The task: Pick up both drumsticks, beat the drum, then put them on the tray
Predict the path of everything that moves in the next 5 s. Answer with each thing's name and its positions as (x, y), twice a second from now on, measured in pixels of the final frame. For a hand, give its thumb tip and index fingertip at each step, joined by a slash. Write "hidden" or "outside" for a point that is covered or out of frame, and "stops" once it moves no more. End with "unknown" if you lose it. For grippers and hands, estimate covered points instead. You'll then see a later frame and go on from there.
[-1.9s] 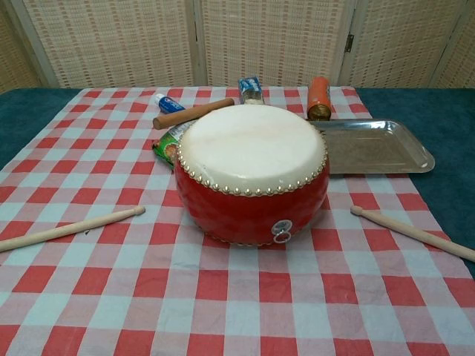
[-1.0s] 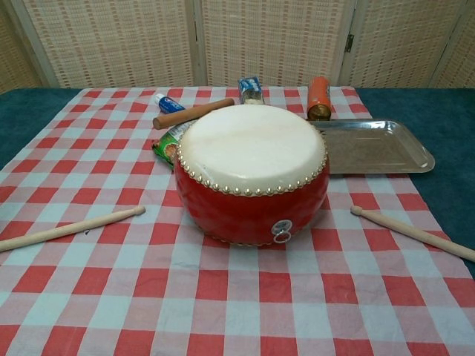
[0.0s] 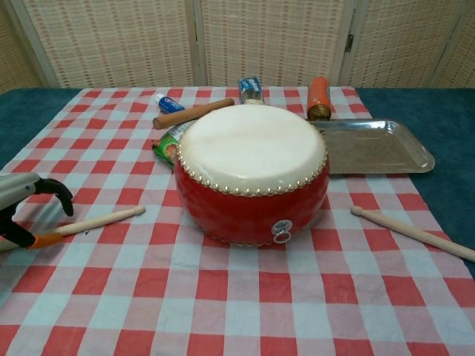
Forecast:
light wooden drumstick: (68, 230) (68, 230) (63, 201) (64, 162) (60, 175) (55, 183) (33, 188) (22, 187) (21, 191) (24, 193) (26, 196)
left robot hand: (60, 237)/(70, 214) (65, 240)/(72, 223) (62, 209)/(67, 196) (65, 174)/(70, 166) (64, 163)/(83, 152) (68, 158)/(72, 151) (62, 135)/(51, 131) (45, 106)/(24, 105) (58, 153)/(39, 140) (71, 193)/(54, 175) (82, 223)/(64, 203)

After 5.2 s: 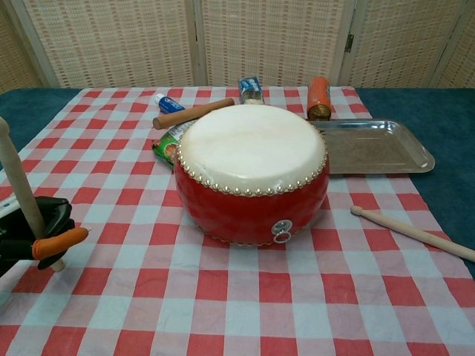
light wooden drumstick: (26, 197) (34, 211) (45, 217) (43, 219) (29, 191) (28, 191) (30, 198) (27, 198) (22, 194) (18, 193) (18, 196)
light wooden drumstick: (422, 236) (422, 236) (422, 236) (422, 236) (422, 236) (422, 236) (422, 236) (425, 222) (423, 179) (410, 146) (416, 170)
left robot hand: (86, 232)/(68, 212) (87, 235)/(68, 223) (84, 230)/(69, 228) (72, 226)/(57, 228) (45, 202)/(35, 194) (43, 203)/(33, 193) (46, 209)/(36, 200) (44, 208)/(33, 200) (39, 204)/(27, 195) stops
right robot hand: outside outside outside outside (474, 208)/(461, 179) (396, 219)/(390, 202) (391, 232)/(385, 216) (393, 219)/(385, 206) (403, 168)/(392, 158) (418, 105)/(403, 104) (428, 83)/(408, 94)

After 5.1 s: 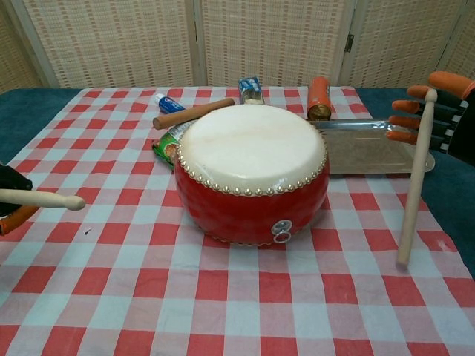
light wooden drumstick: (18, 197) (16, 200) (17, 201) (17, 202) (19, 205) (21, 207) (22, 209) (18, 203) (22, 177) (64, 125) (120, 108)
light wooden drumstick: (418, 177) (414, 196) (436, 195) (452, 199) (458, 207) (444, 210) (428, 241) (443, 205) (457, 144) (426, 101) (404, 65)
left robot hand: (36, 207)/(25, 197) (36, 210)/(24, 201) (36, 211)/(25, 202) (36, 212)/(25, 202) (37, 214)/(26, 205) (39, 217)/(28, 208) (41, 220)/(30, 210) (38, 214)/(26, 204) (42, 187)/(29, 178) (72, 134)/(60, 125) (113, 113)/(104, 106)
right robot hand: (430, 77)/(409, 91) (441, 73)/(418, 96) (474, 67)/(435, 88) (473, 116)/(417, 126) (437, 182)/(416, 196) (405, 230)/(406, 232) (379, 251)/(425, 252) (391, 202)/(443, 205) (403, 149)/(453, 149) (383, 124)/(427, 113) (363, 93)/(401, 76)

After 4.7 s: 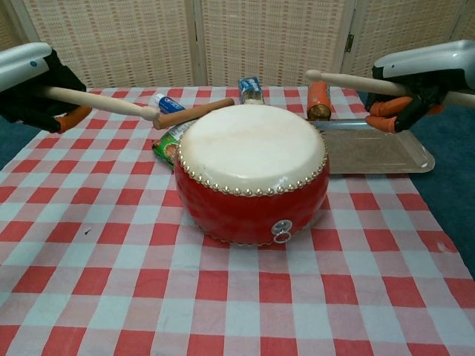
light wooden drumstick: (89, 100) (134, 108) (152, 104) (174, 125) (178, 124) (169, 99) (169, 107) (163, 96) (166, 106) (137, 58) (117, 71)
light wooden drumstick: (403, 90) (396, 66) (358, 103) (350, 100) (350, 72) (346, 83) (338, 88) (336, 97) (339, 87) (335, 91) (403, 65)
left robot hand: (89, 108)/(78, 100) (123, 113)/(115, 107) (137, 111)/(129, 106) (154, 129)/(148, 125) (159, 126)/(151, 122) (149, 105)/(142, 100) (148, 110)/(141, 105) (141, 101)/(134, 96) (144, 111)/(137, 105) (122, 70)/(114, 64) (105, 82)/(95, 75)
right robot hand: (367, 119)/(407, 102) (360, 93)/(395, 76) (349, 127)/(376, 114) (341, 122)/(367, 111) (339, 97)/(366, 84) (336, 107)/(361, 95) (329, 112)/(353, 100) (330, 120)/(352, 108) (332, 111)/(355, 99) (326, 114)/(350, 102) (390, 90)/(416, 77)

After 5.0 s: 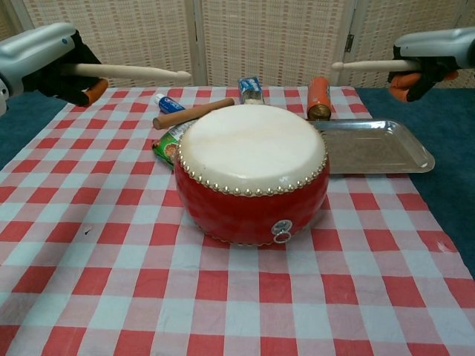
light wooden drumstick: (117, 71) (110, 76) (109, 80) (126, 74) (167, 84) (192, 88) (208, 92) (223, 90) (238, 91) (247, 94) (252, 93)
light wooden drumstick: (403, 65) (392, 126) (368, 152) (358, 141) (366, 150) (375, 157) stops
left robot hand: (105, 82)/(95, 75) (100, 87)/(90, 79) (99, 90)/(89, 83) (114, 84)/(105, 77) (148, 89)/(141, 84) (168, 91)/(162, 86) (182, 92)/(176, 87) (195, 89)/(190, 84) (208, 88)/(203, 82) (215, 88)/(211, 82) (217, 88)/(214, 82)
right robot hand: (390, 90)/(416, 77) (390, 144)/(407, 133) (375, 156)/(352, 125) (365, 119)/(340, 85) (351, 70)/(332, 47) (301, 70)/(286, 52) (262, 99)/(251, 80) (252, 107)/(245, 85) (242, 113)/(240, 88) (236, 110)/(240, 87) (233, 105)/(242, 86)

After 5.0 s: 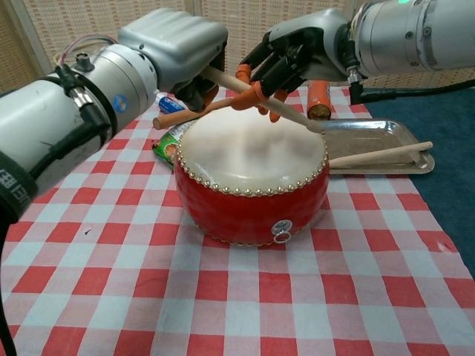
light wooden drumstick: (252, 93) (256, 91) (257, 93) (258, 96) (260, 91) (267, 88) (329, 78) (400, 73) (429, 104) (401, 127) (386, 129)
left robot hand: (217, 88)/(214, 82) (220, 94)/(217, 87) (220, 96)/(213, 92) (220, 96)/(207, 96) (216, 105)/(205, 101) (200, 99)/(190, 93) (172, 95)/(161, 89) (145, 91)/(132, 86) (129, 93)/(117, 87) (112, 93)/(99, 88) (106, 92)/(93, 87)
right robot hand: (233, 105)/(242, 86) (237, 106)/(246, 87) (238, 110)/(248, 89) (240, 113)/(250, 92) (243, 109)/(253, 88) (255, 108)/(265, 87) (319, 99)/(329, 76) (392, 92)/(402, 70) (430, 116)/(437, 98) (397, 138)/(403, 123) (388, 138)/(384, 125)

